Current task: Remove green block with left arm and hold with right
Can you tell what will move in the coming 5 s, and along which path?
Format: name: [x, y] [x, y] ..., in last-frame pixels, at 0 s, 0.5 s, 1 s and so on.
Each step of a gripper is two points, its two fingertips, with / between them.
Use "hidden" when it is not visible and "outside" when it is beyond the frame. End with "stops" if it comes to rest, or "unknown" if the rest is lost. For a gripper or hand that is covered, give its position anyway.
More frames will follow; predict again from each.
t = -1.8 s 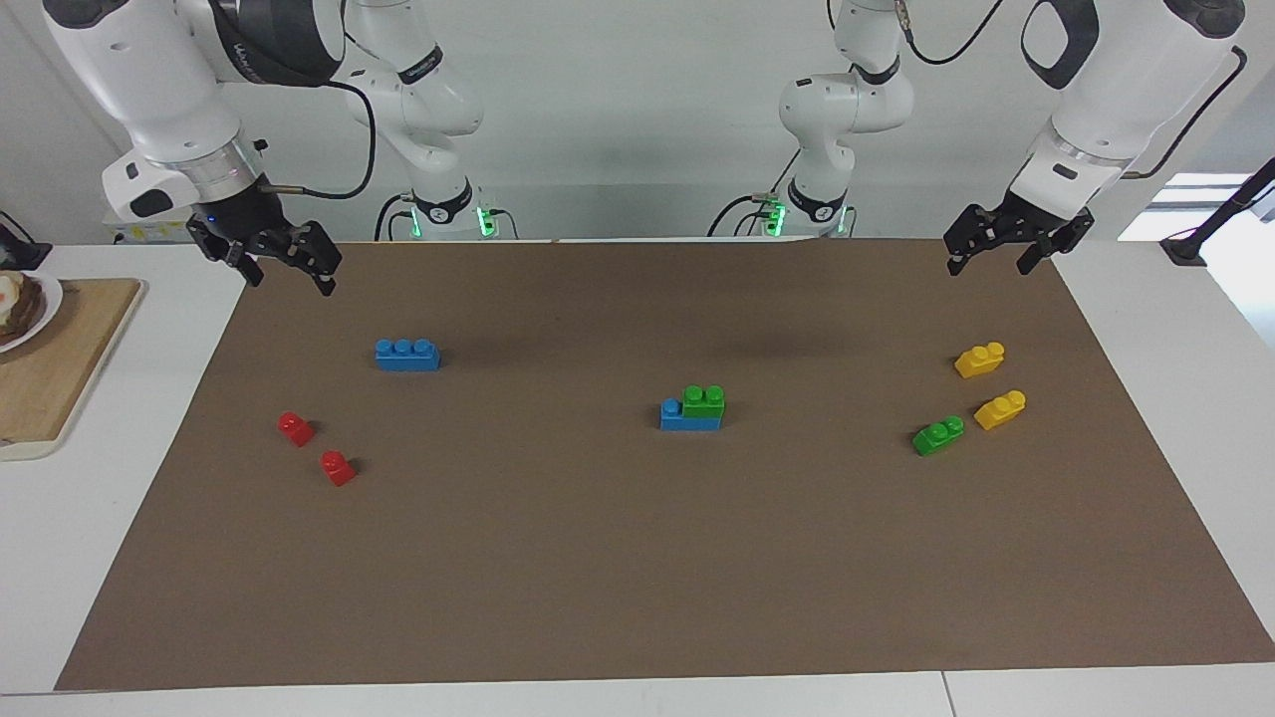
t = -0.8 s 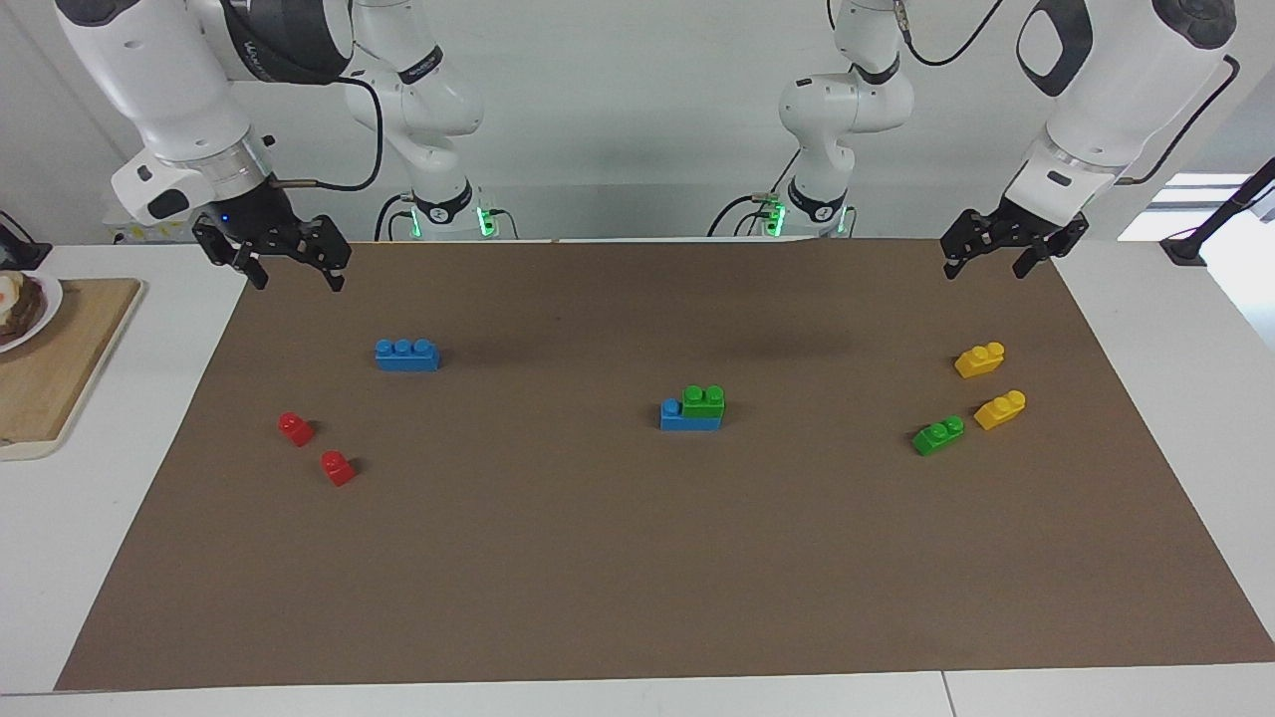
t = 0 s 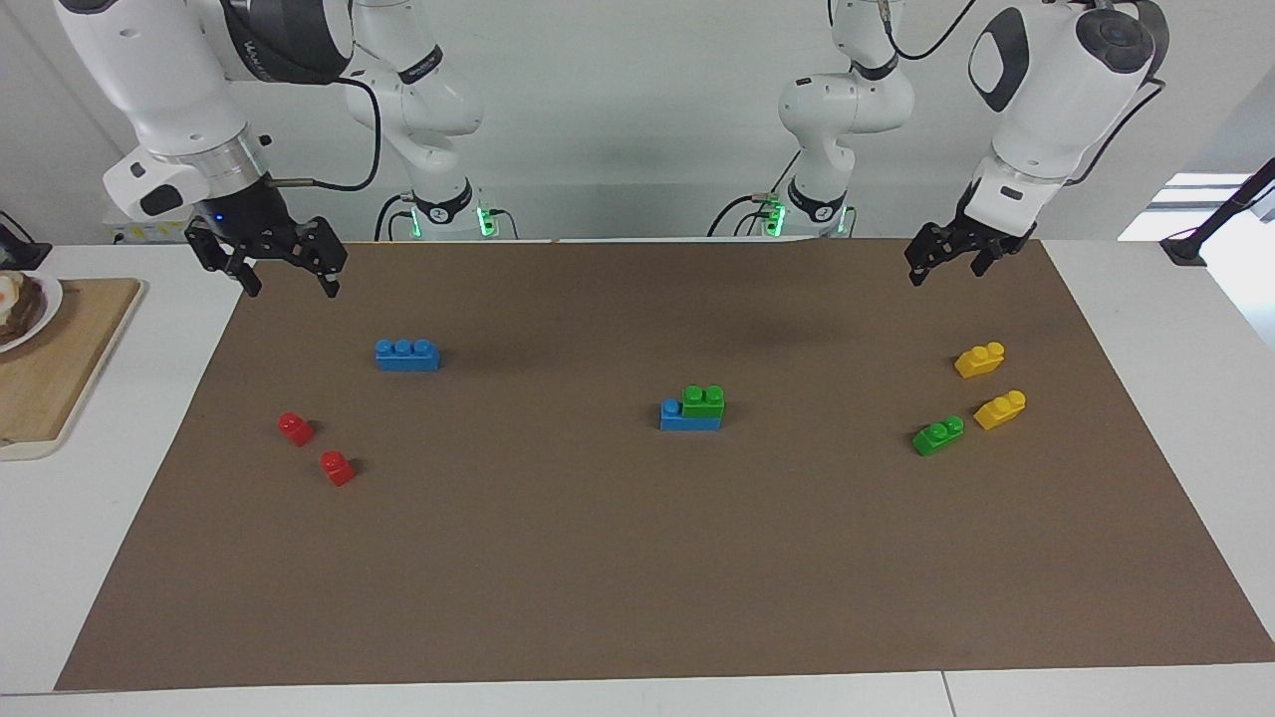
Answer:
robot's left gripper: [919, 280]/[976, 270] [876, 286]/[920, 261] [846, 289]/[881, 260] [843, 314]/[854, 274] [804, 342]/[804, 296] [764, 366]/[762, 317] [742, 391]/[740, 339] [737, 399]/[732, 347] [735, 410]/[729, 359] [727, 416]/[721, 367] [716, 412]/[712, 363]
robot's right gripper: [259, 291]/[331, 292] [286, 288]/[352, 295] [391, 282]/[430, 311] [473, 298]/[491, 339] [516, 319]/[526, 369] [562, 339]/[569, 390] [608, 359]/[617, 407] [638, 366]/[648, 413] [654, 380]/[664, 426] [665, 385]/[675, 429] [666, 385]/[675, 429]

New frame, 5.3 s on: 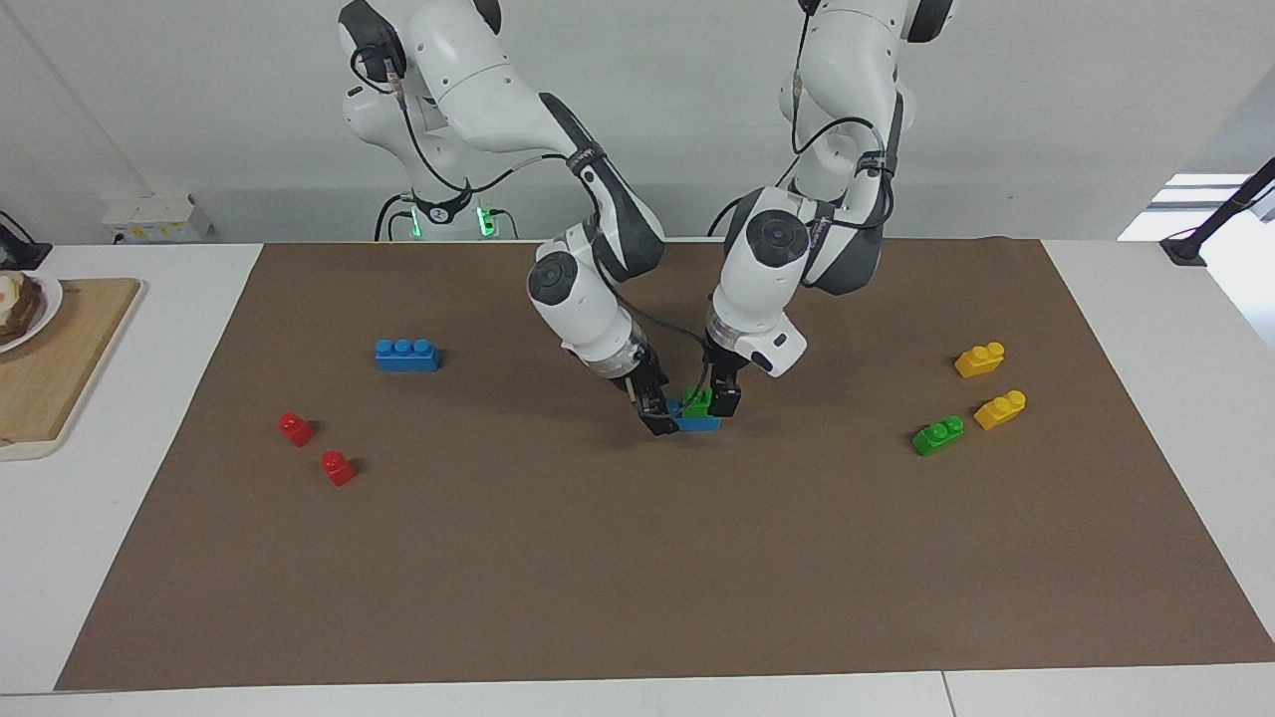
green block: [703, 402] [703, 402] [701, 402] [701, 400] [701, 393] [701, 395] [699, 398] [714, 393] [749, 375] [845, 322] [899, 317]
long blue block: [689, 416] [689, 416] [689, 416] [689, 415] [689, 411] [688, 413] [690, 417] [693, 418] [691, 414] [693, 414] [616, 428]
robot's left gripper: [715, 412]/[710, 364] [718, 418]/[711, 370] [718, 423]/[709, 376] [718, 425]/[709, 378] [716, 424]/[708, 381] [712, 418]/[707, 390] [709, 413]/[706, 396] [725, 410]/[721, 393] [760, 393]/[759, 375] [851, 340]/[859, 325] [898, 333]/[914, 325]
robot's right gripper: [665, 387]/[674, 430] [665, 387]/[674, 431] [665, 390]/[674, 431] [666, 402]/[671, 427] [667, 407]/[670, 423] [665, 411]/[668, 427] [663, 413]/[666, 429] [665, 414]/[668, 430] [665, 414]/[667, 430] [665, 416]/[669, 432] [580, 431]/[583, 450]

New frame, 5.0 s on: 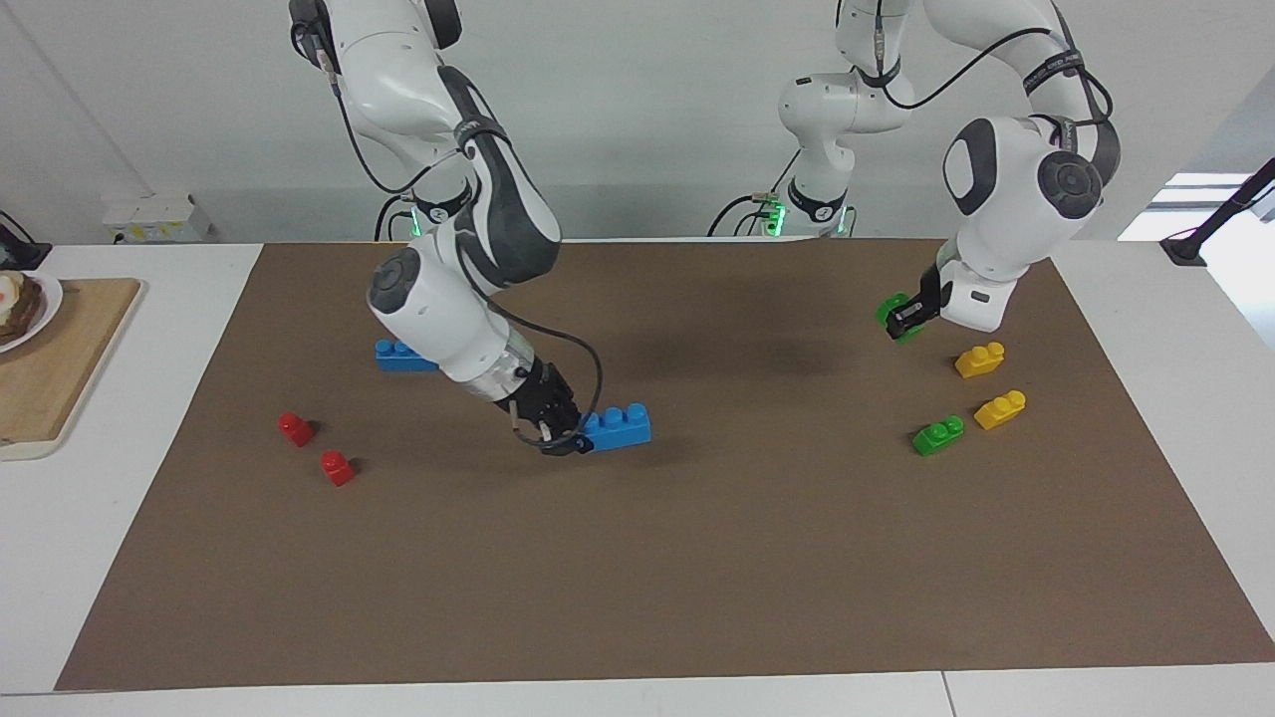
green block: [898, 317] [934, 340] [937, 353] [918, 360] [907, 362] stops
long blue block: [618, 428] [485, 441] [441, 429] [419, 424] stops
robot's left gripper: [897, 333]/[913, 325] [928, 347]/[947, 345] [928, 359]/[947, 358] [909, 367]/[927, 365] [899, 371]/[916, 367] [896, 370]/[913, 366] [885, 370]/[928, 360] [902, 371]/[952, 360] [928, 315]/[985, 303] [936, 270]/[996, 260] [934, 293]/[994, 283]
robot's right gripper: [581, 431]/[584, 450] [456, 441]/[456, 461] [417, 427]/[416, 446] [396, 421]/[395, 439] [405, 427]/[404, 445] [406, 419]/[406, 447] [406, 406]/[407, 451] [352, 383]/[366, 428] [329, 342]/[382, 360] [315, 292]/[384, 293] [310, 287]/[381, 286]

